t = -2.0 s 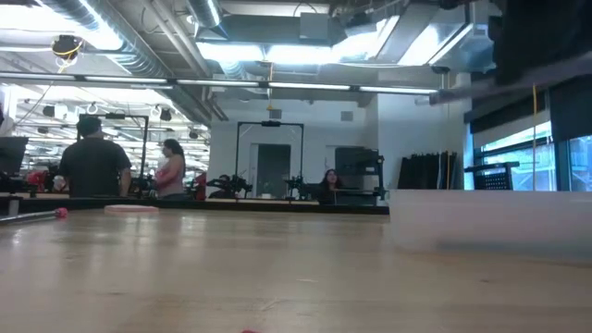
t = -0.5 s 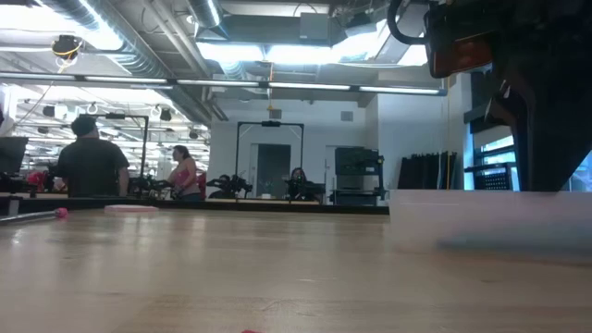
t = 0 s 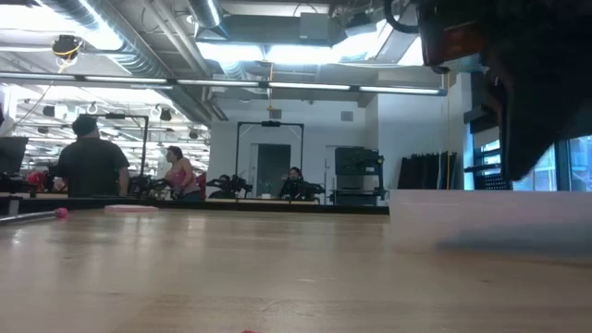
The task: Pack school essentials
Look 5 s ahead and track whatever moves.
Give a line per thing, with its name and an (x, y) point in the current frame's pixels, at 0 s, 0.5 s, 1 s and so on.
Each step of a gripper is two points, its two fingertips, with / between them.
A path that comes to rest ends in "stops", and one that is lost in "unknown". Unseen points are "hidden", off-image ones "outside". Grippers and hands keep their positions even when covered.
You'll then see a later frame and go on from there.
robot's left gripper: outside (145, 38)/(147, 37) (133, 41)/(135, 40) (92, 79)/(94, 79) (96, 79)/(98, 79) (101, 82)/(103, 82) (102, 82)/(104, 82) (101, 82)/(103, 82) (93, 88)/(111, 86) (64, 111)/(114, 114) (61, 164)/(110, 167)
robot's right gripper: (512, 177)/(507, 182) (425, 49)/(427, 62) outside/(397, 7) outside outside/(305, 4) stops

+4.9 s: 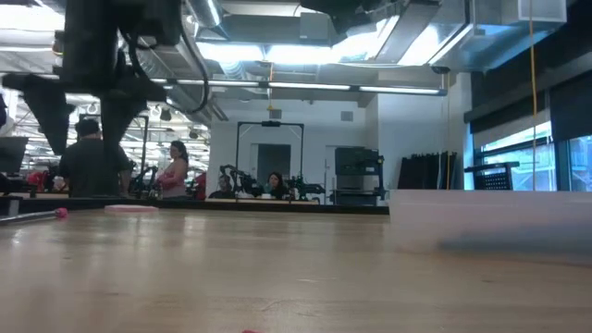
pencil with pink eraser cap: (26, 217) (26, 217) (26, 217) (26, 217) (27, 217) (28, 217) (28, 217) (48, 208) (88, 184) (154, 133) (234, 72)
robot's left gripper: (60, 154)/(109, 158) (50, 191)/(100, 195) (45, 211)/(97, 214) (43, 215)/(95, 218) (44, 216)/(90, 218) (49, 217)/(73, 218) (60, 217)/(63, 217) (77, 212)/(79, 213) (159, 183)/(160, 182) (216, 120)/(217, 119) (278, 39)/(279, 37)
robot's right gripper: outside/(301, 4) outside/(301, 4) outside/(301, 4) outside/(301, 3) outside/(301, 3) outside/(301, 3) outside/(301, 3) outside/(301, 3) outside/(300, 0) outside outside

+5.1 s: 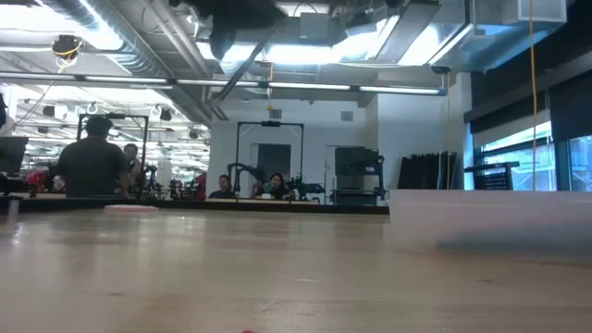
pencil with pink eraser cap: (250, 60) (267, 34) (275, 17) (274, 19) (273, 21) (272, 23) (271, 24) (275, 24) (290, 25) (374, 23) (477, 43)
robot's left gripper: (286, 21)/(287, 19) outside outside outside outside outside outside outside outside outside outside
robot's right gripper: outside outside outside outside/(281, 17) outside/(271, 10) (261, 9)/(262, 21) (262, 13)/(262, 18) (262, 13)/(262, 18) (266, 16)/(266, 20) (340, 13)/(340, 17) (466, 48)/(465, 55)

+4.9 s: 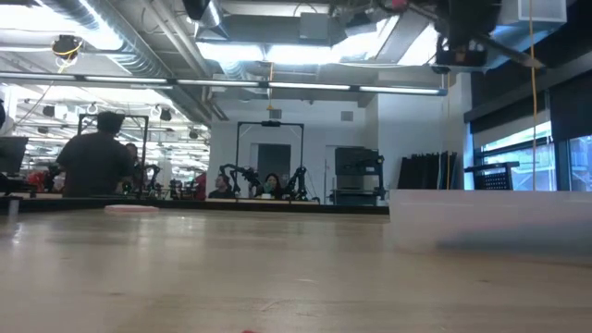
purple pen: (536, 236) (536, 236) (536, 236) (536, 236) (536, 236) (536, 236) (536, 236) (536, 236) (536, 236) (474, 234) (384, 230)
pencil with pink eraser cap: (468, 31) (512, 90) (513, 156) (518, 188) (522, 194) (543, 221) (548, 227) (548, 227) (548, 227) (494, 225) (404, 223)
translucent plastic pencil box: (546, 225) (546, 225) (546, 225) (546, 225) (546, 225) (546, 225) (546, 225) (546, 225) (546, 225) (490, 223) (404, 221)
robot's right gripper: (458, 40)/(457, 45) (534, 110)/(532, 114) (551, 181)/(547, 184) (564, 216)/(560, 217) (563, 216)/(556, 218) (575, 174)/(562, 184) (586, 71)/(582, 85) outside outside outside (506, 211)/(523, 220)

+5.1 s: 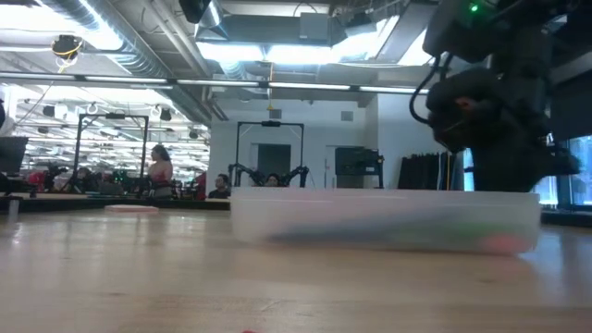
robot's right gripper: (486, 208)/(502, 217) (431, 96)/(431, 110) outside outside outside outside/(352, 25) outside/(317, 300) (300, 307)/(287, 277) outside outside outside

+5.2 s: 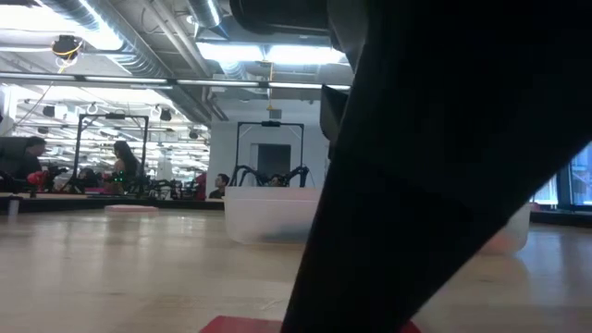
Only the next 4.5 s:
pink-red rectangular eraser: (310, 331) (310, 331) (310, 331) (310, 331) (310, 331) (310, 331) (310, 331) (310, 331) (300, 329) (287, 323)
robot's right gripper: outside outside outside outside (508, 120)/(440, 174) (374, 226)/(353, 238) (348, 209)/(338, 229) (403, 224)/(354, 251) outside/(323, 312) outside

